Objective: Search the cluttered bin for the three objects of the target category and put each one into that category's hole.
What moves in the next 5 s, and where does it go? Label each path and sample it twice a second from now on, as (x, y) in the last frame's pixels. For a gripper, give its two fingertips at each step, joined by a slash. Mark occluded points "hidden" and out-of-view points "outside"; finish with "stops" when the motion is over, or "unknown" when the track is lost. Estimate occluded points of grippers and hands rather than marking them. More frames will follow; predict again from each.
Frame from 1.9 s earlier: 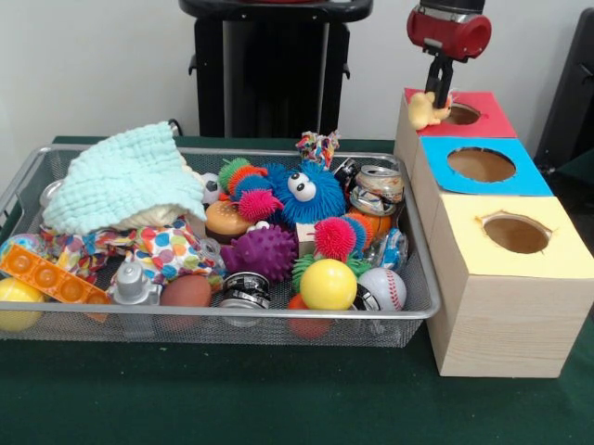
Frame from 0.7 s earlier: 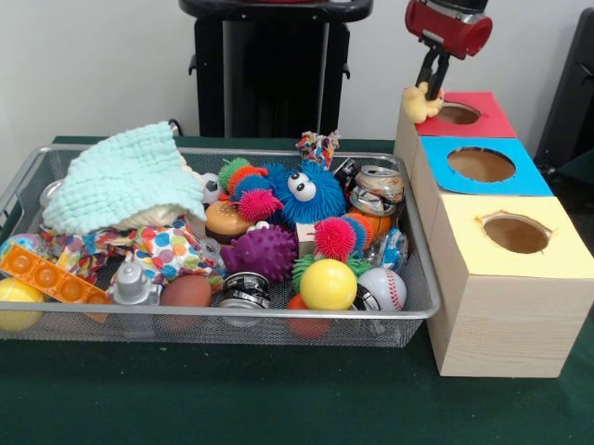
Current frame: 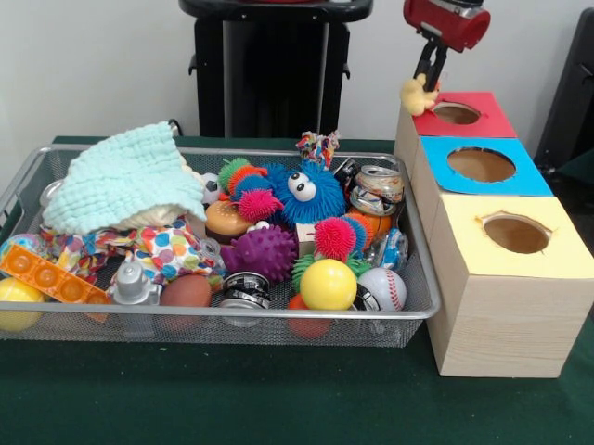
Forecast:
yellow toy duck: (418, 95) (435, 108) (443, 111) (446, 107) (448, 106) hidden hidden hidden hidden hidden hidden
gripper: (416, 87)/(416, 87) (436, 102)/(436, 102) (446, 115)/(446, 115) (457, 124)/(437, 115) (458, 122)/(438, 113) (470, 104)/(446, 92) (483, 92)/(457, 81) (436, 114)/(412, 101) (349, 173)/(330, 159) (334, 217)/(317, 203) (348, 231)/(328, 216)

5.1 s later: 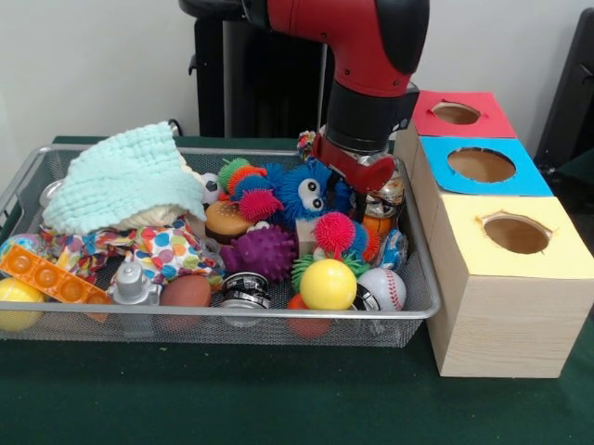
multicolored spiky caterpillar toy: (250, 189) (250, 189) (248, 189) (241, 187) (232, 188) (249, 190) stops
multicolored spiky caterpillar toy: (346, 236) (346, 232) (341, 232) (329, 232) (322, 227) stops
blue spiky ball with eyes: (314, 195) (303, 201) (297, 202) (284, 204) (297, 213) stops
purple spiky toy: (261, 253) (257, 259) (253, 261) (245, 267) stops
crushed black can: (245, 299) (245, 299) (243, 301) (231, 310) (223, 311) stops
colorful crumpled wrapper: (317, 150) (319, 152) (319, 152) hidden (326, 160) stops
wooden block: (311, 238) (305, 240) (300, 243) (288, 250) stops
gripper: (345, 231)/(326, 216) (319, 232)/(319, 232) (315, 235)/(315, 235) (283, 240)/(283, 240) (228, 246)/(228, 246) (203, 244)/(203, 244) (193, 199)/(193, 199) (207, 133)/(207, 133) (271, 152)/(271, 152) (322, 166)/(322, 166) (345, 156)/(345, 156)

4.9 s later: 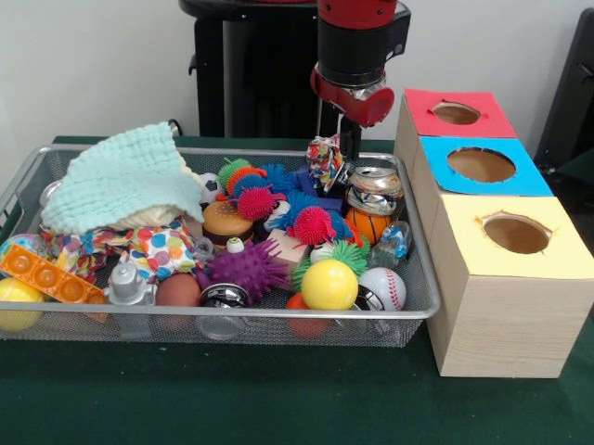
blue spiky ball with eyes: (299, 214) (299, 214) (299, 214) (297, 214) (289, 215) stops
crushed gold and silver can: (374, 191) (375, 186) (373, 191) (373, 194) (373, 186) (358, 187) stops
red and black cola can: (343, 182) (342, 182) (339, 183) (335, 183) (327, 184) (326, 194) (324, 191) stops
colorful crumpled wrapper: (326, 160) (325, 160) (323, 157) (314, 154) (296, 154) (289, 161) (289, 163) (291, 162) (294, 159) stops
gripper: (343, 158)/(343, 158) (353, 155)/(353, 155) (357, 173)/(357, 173) (360, 193)/(360, 193) (339, 195)/(339, 195) (314, 194)/(314, 194) (284, 208)/(284, 208) (277, 215)/(277, 215) (261, 206)/(261, 206) (202, 195)/(179, 177) (134, 196)/(116, 177)

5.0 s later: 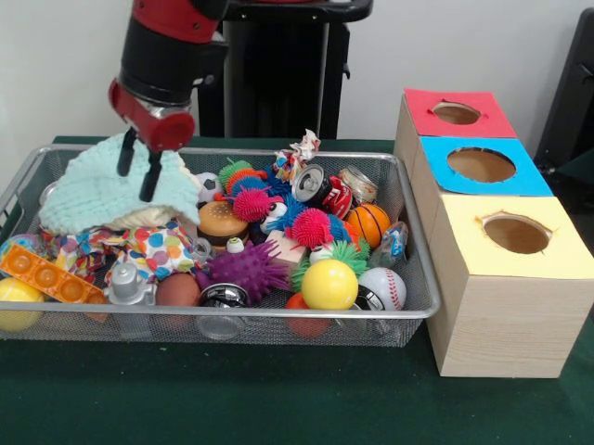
mint green cloth: (122, 180) (119, 188) (117, 198) (114, 201) (118, 201) (135, 190) (179, 181) (235, 151) (289, 130) (335, 137) (337, 190)
cream cloth: (153, 197) (158, 198) (162, 199) (162, 201) (166, 202) (183, 196) (226, 176) (282, 142) (337, 115) (386, 117) (402, 181)
gripper: (144, 193)/(125, 175) (121, 213)/(104, 195) (130, 239)/(113, 222) (122, 245)/(116, 239) (123, 241)/(121, 240) (142, 216)/(140, 214) (185, 173)/(183, 171) (231, 134)/(229, 132) (292, 93)/(289, 92) (344, 83)/(342, 82) (379, 135)/(366, 131)

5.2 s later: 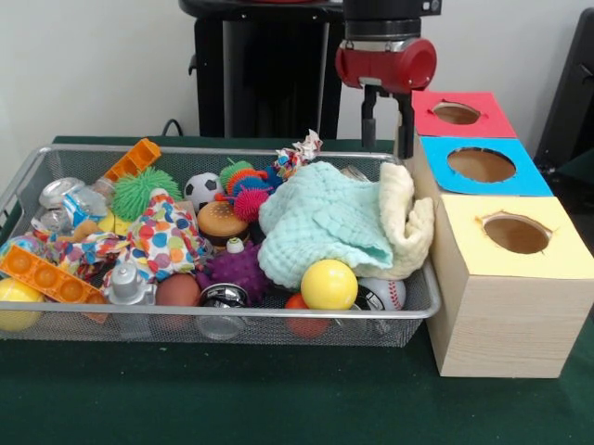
gripper: (392, 152)/(365, 146) (409, 163)/(381, 157) (390, 166)/(363, 160) (335, 183)/(313, 172) (302, 202)/(282, 189) (297, 200)/(277, 186) (283, 165)/(264, 151) (256, 151)/(239, 137) (273, 195)/(255, 182) (293, 213)/(274, 201) (301, 215)/(279, 203)

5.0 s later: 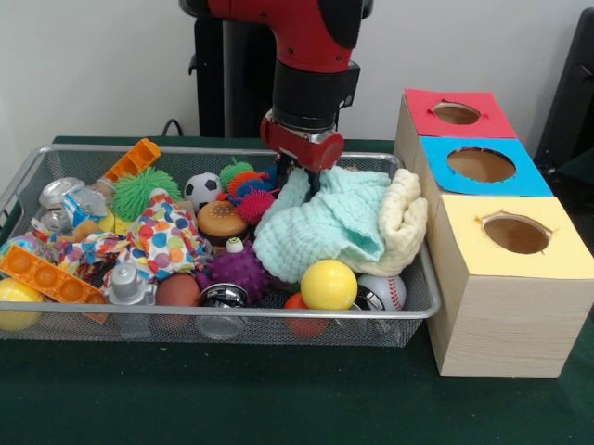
multicolored spiky caterpillar toy: (248, 192) (247, 192) (247, 192) (247, 193) (248, 195) (250, 198) (248, 199) (239, 203) (201, 207) (169, 181) (158, 159)
gripper: (301, 215)/(279, 203) (289, 190)/(267, 177) (249, 161)/(230, 146) (238, 173)/(220, 158) (250, 194)/(232, 179) (250, 203)/(237, 193) (243, 201)/(243, 201) (233, 197)/(233, 197) (194, 200)/(194, 200) (150, 180)/(150, 180) (141, 124)/(141, 124)

